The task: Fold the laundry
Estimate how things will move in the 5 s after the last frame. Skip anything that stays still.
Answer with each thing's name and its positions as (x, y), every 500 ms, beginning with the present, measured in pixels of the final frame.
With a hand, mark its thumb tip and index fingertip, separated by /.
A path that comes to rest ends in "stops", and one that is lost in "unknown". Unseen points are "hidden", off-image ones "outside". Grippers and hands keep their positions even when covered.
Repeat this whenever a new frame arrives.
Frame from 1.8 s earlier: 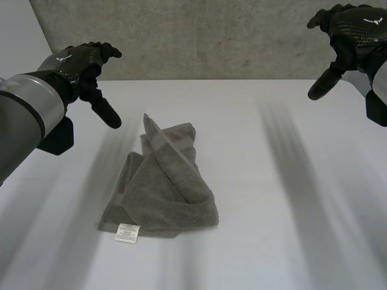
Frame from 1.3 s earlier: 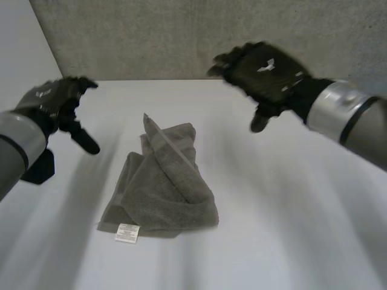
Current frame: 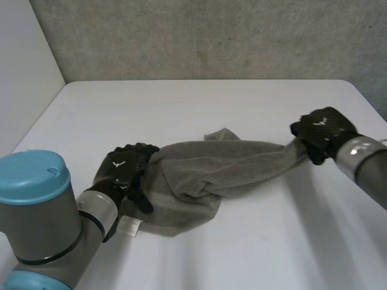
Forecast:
gray towel: (197, 178) (217, 188) (233, 198) (248, 216) (251, 221) (251, 221) (250, 205) (248, 186) (245, 173) stops
left hand: (149, 210)/(158, 149) (176, 223)/(196, 161) (193, 224)/(208, 195) (180, 235)/(220, 184) (159, 186)/(182, 134) (151, 194)/(170, 147) (152, 180)/(168, 146) (154, 157)/(164, 137) (156, 150)/(168, 129) (164, 175)/(181, 130) (168, 169)/(179, 142)
right hand: (316, 161)/(298, 137) (321, 212)/(303, 190) (336, 232)/(313, 210) (328, 203)/(275, 159) (279, 161)/(244, 121) (268, 166)/(244, 141) (275, 136)/(256, 117) (284, 95)/(269, 79) (291, 70)/(278, 57) (296, 81)/(284, 69) (309, 85)/(294, 72)

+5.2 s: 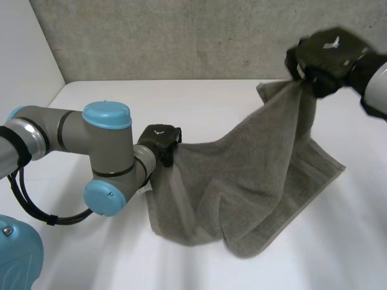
gray towel: (247, 175) (240, 77) (221, 104) (204, 132) (203, 132) (198, 133) (186, 129) (180, 126) (181, 122) (185, 118) (189, 114)
left hand: (168, 164)/(177, 148) (146, 47)/(150, 37) (128, 119)/(133, 109) (112, 153)/(120, 139) (100, 97)/(107, 82) (100, 92)/(107, 77) (95, 85)/(103, 69) (91, 79)/(100, 62) (90, 79)/(100, 62) (91, 82)/(101, 65) (93, 86)/(103, 68)
right hand: (314, 91)/(297, 77) outside (288, 110)/(275, 98) (291, 170)/(278, 157) (304, 184)/(287, 144) (293, 192)/(276, 152) (238, 193)/(228, 151) (221, 185)/(214, 156) (239, 155)/(231, 135) (264, 114)/(256, 95) (289, 72)/(280, 55)

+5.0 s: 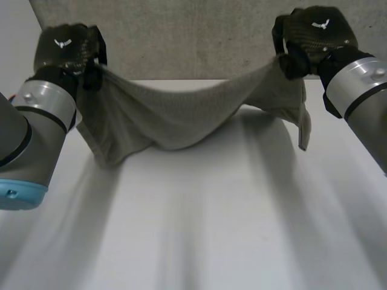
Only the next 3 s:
gray towel: (189, 114) (210, 158) (184, 15) (197, 98) (203, 133) (203, 136) (203, 138)
left hand: (93, 86)/(103, 68) (128, 148)/(135, 138) outside (93, 136)/(102, 120) (93, 137)/(102, 120) stops
right hand: (289, 72)/(280, 55) (277, 145)/(261, 130) (279, 27)/(272, 12) (279, 129)/(268, 113) (281, 170)/(268, 155) (283, 173)/(272, 157) (285, 175)/(276, 159)

